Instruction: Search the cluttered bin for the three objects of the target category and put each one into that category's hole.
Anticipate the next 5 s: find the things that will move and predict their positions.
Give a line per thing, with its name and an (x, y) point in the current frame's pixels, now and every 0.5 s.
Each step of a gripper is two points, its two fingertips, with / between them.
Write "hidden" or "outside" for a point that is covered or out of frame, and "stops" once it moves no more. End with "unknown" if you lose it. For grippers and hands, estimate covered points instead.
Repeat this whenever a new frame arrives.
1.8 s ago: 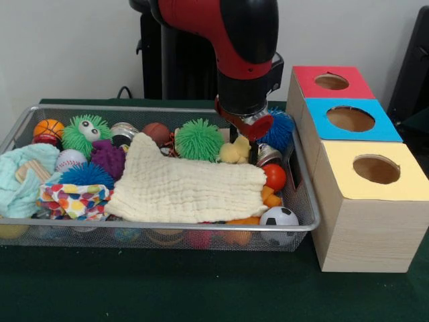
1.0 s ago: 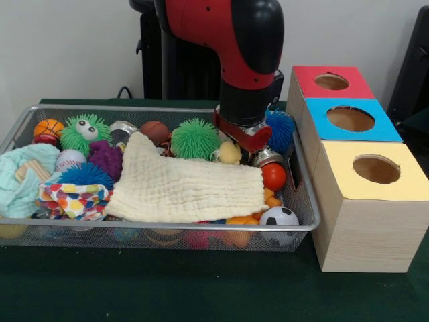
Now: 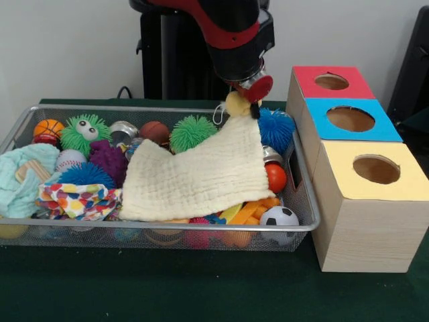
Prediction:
yellow plush duck: (241, 104) (246, 98) (258, 100) (272, 109) (276, 116) (272, 119) (268, 125) (265, 127) (269, 130) (267, 130) (261, 130)
cream cloth: (198, 175) (205, 172) (211, 171) (216, 171) (219, 171) (219, 172) (217, 175) (215, 178) stops
blue spiky ball with eyes: (275, 129) (275, 130) (276, 132) (276, 133) (267, 134) (262, 135) (259, 135) (256, 135) (250, 135) stops
gripper: (250, 113)/(248, 112) (252, 104)/(251, 103) (266, 105)/(264, 104) (286, 117)/(284, 116) (287, 124)/(285, 123) (275, 126)/(273, 125) (272, 140)/(270, 139) (269, 144)/(267, 144) (273, 146)/(259, 143) (274, 147)/(252, 142) (271, 147)/(249, 142)

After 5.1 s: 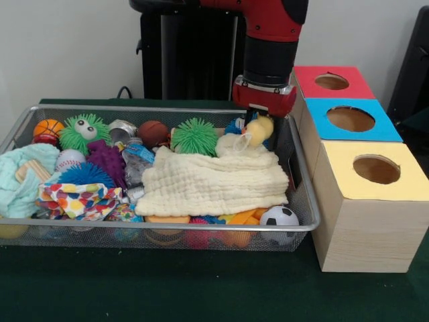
yellow plush duck: (259, 130) (243, 133) (238, 133) (244, 124) (261, 108) (276, 96) (290, 81) (290, 88) (282, 104) (276, 121) (262, 126)
cream cloth: (214, 178) (212, 182) (213, 181) (214, 179) (218, 173) (223, 169) (229, 163) (229, 164) (224, 169) (219, 175) (217, 177)
blue spiky ball with eyes: (247, 135) (257, 137) (262, 137) (264, 137) (267, 138) hidden hidden hidden (263, 136) stops
gripper: (264, 148)/(246, 143) (247, 148)/(245, 147) (242, 150)/(241, 149) (255, 135)/(253, 135) (268, 126)/(266, 126) (285, 112)/(283, 112) (300, 90)/(298, 90) (298, 100)/(296, 100) (290, 114)/(289, 114) (280, 139)/(279, 139) (266, 142)/(254, 141)

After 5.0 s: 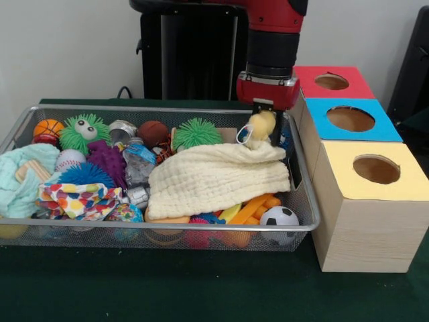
yellow plush duck: (262, 125) (259, 126) (255, 128) (249, 127) (248, 123) (251, 117) (252, 114) (257, 104) (275, 80) (294, 67) (307, 59)
gripper: (268, 142)/(264, 141) (266, 143)/(244, 140) (265, 144)/(244, 140) (258, 141)/(237, 137) (257, 131)/(236, 127) (257, 124)/(246, 122) (252, 123)/(251, 122) (256, 119)/(256, 118) (271, 89)/(270, 89) (291, 72)/(291, 72) (307, 59)/(306, 59)

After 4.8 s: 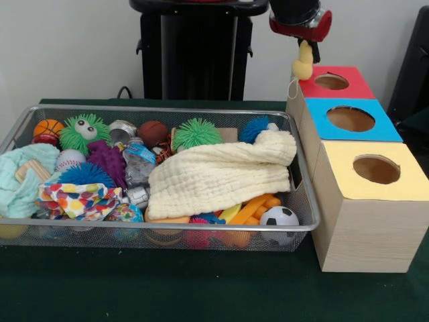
yellow plush duck: (303, 62) (315, 53) (332, 41) (341, 35) (343, 35) (345, 36) (353, 38) (356, 44) (347, 47) (341, 47) (341, 47)
gripper: (306, 60)/(305, 60) (317, 50)/(316, 50) (336, 34)/(335, 34) (345, 28)/(344, 28) (344, 28)/(344, 28) (345, 30)/(344, 30) (355, 33)/(354, 33) (360, 40)/(359, 40) (348, 44)/(347, 44) (341, 43)/(341, 43) (346, 44)/(337, 42)

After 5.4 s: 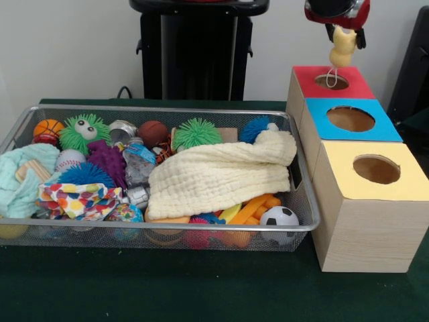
yellow plush duck: (343, 47) (343, 48) (340, 55) (329, 76) hidden hidden hidden hidden hidden hidden hidden
gripper: (352, 45)/(332, 41) (352, 44)/(332, 41) (351, 47)/(332, 44) (350, 56)/(330, 53) (345, 58)/(325, 55) (327, 61)/(307, 57) (312, 64)/(291, 60) (289, 81)/(267, 75) (258, 88)/(236, 82) (195, 94)/(175, 85) (151, 111)/(132, 103)

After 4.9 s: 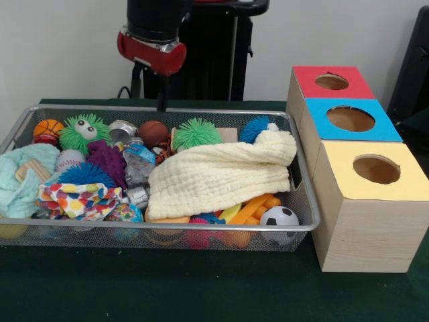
mint green cloth: (25, 179) (25, 179) (25, 179) (25, 179) (25, 179) (25, 179) (25, 180) (24, 181) (23, 182) (23, 180) (30, 168)
gripper: (151, 112)/(131, 103) (146, 134)/(125, 127) (137, 162)/(114, 156) (97, 168)/(76, 162) (61, 162)/(41, 156) (59, 167)/(40, 162) (59, 175)/(39, 169) (56, 180)/(47, 178) (48, 176)/(48, 176) (54, 160)/(54, 160) (75, 123)/(75, 123)

